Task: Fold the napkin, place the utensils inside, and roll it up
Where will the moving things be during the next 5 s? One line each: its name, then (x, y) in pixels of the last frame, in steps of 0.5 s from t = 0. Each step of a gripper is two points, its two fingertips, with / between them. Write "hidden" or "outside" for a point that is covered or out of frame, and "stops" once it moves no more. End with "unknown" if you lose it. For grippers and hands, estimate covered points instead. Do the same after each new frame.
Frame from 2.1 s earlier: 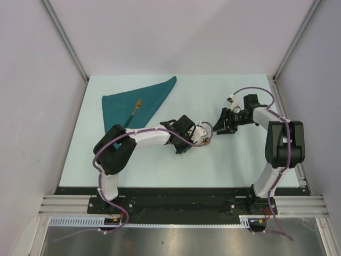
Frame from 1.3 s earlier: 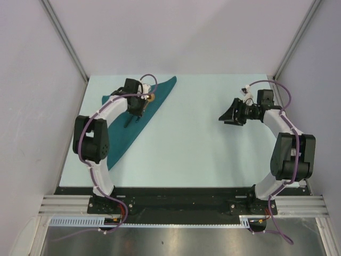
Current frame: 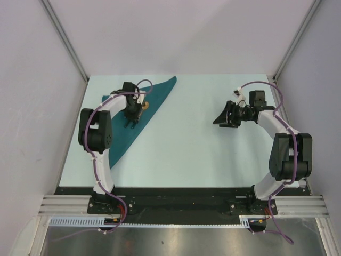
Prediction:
teal cloth napkin: (131, 114) (131, 114) (131, 114) (131, 114) (131, 114) (131, 114) (131, 114) (131, 114) (138, 113) (157, 110) (172, 109)
gold spoon with dark handle: (140, 115) (140, 115) (140, 115) (140, 115) (140, 115) (140, 115) (140, 115) (140, 115) (145, 115) (163, 115) (178, 115)
gold fork with dark handle: (133, 113) (133, 113) (133, 113) (133, 113) (133, 113) (133, 113) (133, 113) (133, 113) (139, 112) (159, 110) (174, 110)
robot's left gripper: (136, 122)/(136, 122) (132, 120)/(140, 122) (126, 107)/(141, 109) (127, 113)/(141, 114) (128, 111)/(143, 113) (129, 111)/(144, 112) (130, 111)/(144, 112) (129, 111)/(143, 112) (129, 111)/(143, 112) (130, 111)/(144, 112) (132, 110)/(146, 111)
robot's right gripper: (214, 122)/(219, 125) (207, 122)/(213, 125) (186, 98)/(192, 101) (173, 87)/(178, 90) (174, 84)/(178, 88) (170, 86)/(173, 88) (171, 88)/(172, 89) (173, 89)/(173, 89) (185, 94)/(185, 94) (209, 104)/(209, 104) (228, 111)/(231, 115)

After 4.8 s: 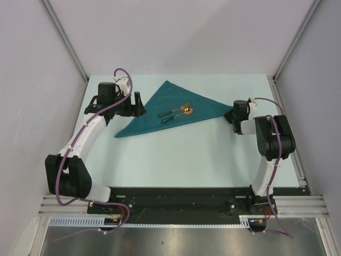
teal cloth napkin: (172, 109) (172, 109) (173, 109) (173, 109) (173, 109) (168, 109) (163, 109) stops
robot's left gripper: (131, 110)/(145, 111) (132, 110)/(146, 111) (132, 110)/(146, 110) (131, 109)/(146, 110) (131, 109)/(145, 110) (131, 108)/(145, 109) (132, 108)/(146, 109) (131, 107)/(146, 108) (121, 115)/(136, 112) (118, 144)/(126, 135) (119, 140)/(123, 132)
robot's right gripper: (226, 113)/(226, 113) (229, 109)/(233, 115) (232, 107)/(235, 112) (233, 108)/(235, 111) (235, 111)/(235, 111) (220, 100)/(220, 100) (162, 106)/(162, 106) (156, 115)/(156, 115) (155, 124)/(161, 124) (180, 107)/(185, 107) (194, 108)/(199, 109)

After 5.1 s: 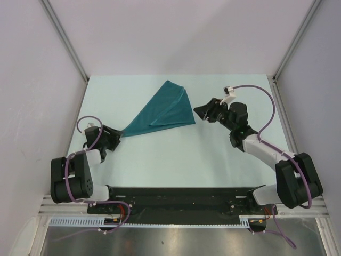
teal cloth napkin: (161, 109) (161, 109) (161, 109) (168, 108) (172, 106) stops
robot's left gripper: (119, 140)/(123, 132) (118, 137)/(120, 131) (119, 135)/(119, 135) (144, 107)/(144, 107) (187, 120)/(187, 120) (187, 120)/(187, 120) (191, 122)/(191, 122) (193, 122)/(193, 122) (193, 120)/(197, 122) (196, 115)/(207, 121) (179, 114)/(191, 116)
robot's right gripper: (194, 109)/(200, 109) (197, 111)/(203, 112) (197, 112)/(203, 113) (199, 113)/(205, 114) (210, 116)/(216, 117) (211, 119)/(216, 120) (210, 119)/(216, 121) (210, 120)/(216, 121) (210, 121)/(216, 122) (216, 119)/(222, 121) (212, 119)/(218, 122)

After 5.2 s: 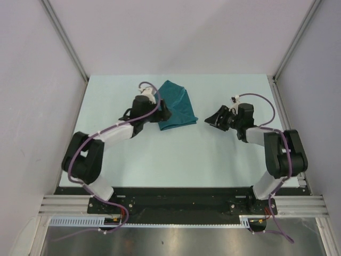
teal cloth napkin: (173, 106) (173, 106) (173, 106) (173, 106) (182, 112) (185, 117) (184, 115) (184, 113) (182, 112) (175, 113) (170, 113)
robot's left gripper: (159, 115)/(171, 114) (139, 126)/(150, 122) (139, 126)/(150, 122) (139, 127)/(149, 123) (140, 137)/(150, 133) (147, 140)/(155, 136) (155, 123)/(164, 120) (175, 107)/(185, 107) (114, 103)/(125, 97) (102, 116)/(113, 109) (100, 120)/(111, 114)
robot's right gripper: (205, 120)/(210, 123) (196, 118)/(199, 120) (193, 117)/(196, 119) (194, 120)/(194, 120) (200, 137)/(200, 137) (204, 146)/(204, 146) (199, 131)/(199, 131) (197, 125)/(197, 125) (157, 115)/(157, 115) (133, 126)/(133, 126) (123, 132)/(123, 132)

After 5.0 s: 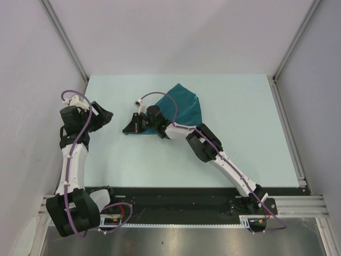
teal cloth napkin: (170, 113) (170, 113) (170, 113) (170, 113) (170, 113) (171, 113) (172, 113) (177, 111) (181, 110) stops
robot's left gripper: (100, 120)/(111, 114) (99, 120)/(111, 113) (105, 133)/(116, 123) (113, 144)/(119, 136) (116, 138)/(120, 132) (120, 135)/(121, 133) (133, 121)/(133, 121) (184, 106)/(184, 106) (197, 121)/(197, 121) (201, 125)/(201, 125) (202, 126)/(202, 126)
robot's right gripper: (123, 132)/(123, 132) (120, 134)/(122, 134) (142, 108)/(146, 107) (174, 106)/(178, 104) (184, 111)/(189, 108) (187, 111)/(194, 108) (191, 113)/(198, 110) (199, 115)/(206, 113) (202, 117)/(209, 115) stops

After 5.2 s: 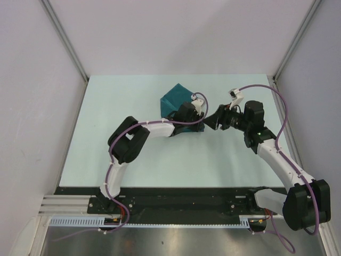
teal cloth napkin: (182, 110) (182, 110) (182, 110) (182, 110) (182, 110) (184, 112) (192, 122) (197, 130) stops
robot's left gripper: (201, 126)/(205, 127) (205, 119)/(215, 125) (174, 113)/(185, 114) (148, 120)/(159, 117) (146, 121)/(157, 118) (145, 125)/(156, 121) (149, 131)/(158, 127) (165, 139)/(172, 136) (169, 139)/(176, 138) (173, 141)/(176, 141) (176, 139)/(176, 139)
robot's right gripper: (203, 120)/(210, 118) (214, 115)/(222, 115) (212, 118)/(218, 121) (199, 121)/(204, 124) (199, 123)/(203, 125) (201, 127)/(201, 127) (203, 145)/(203, 145) (208, 155)/(208, 155) (208, 155)/(208, 155) (208, 154)/(208, 154) (206, 147)/(216, 149)

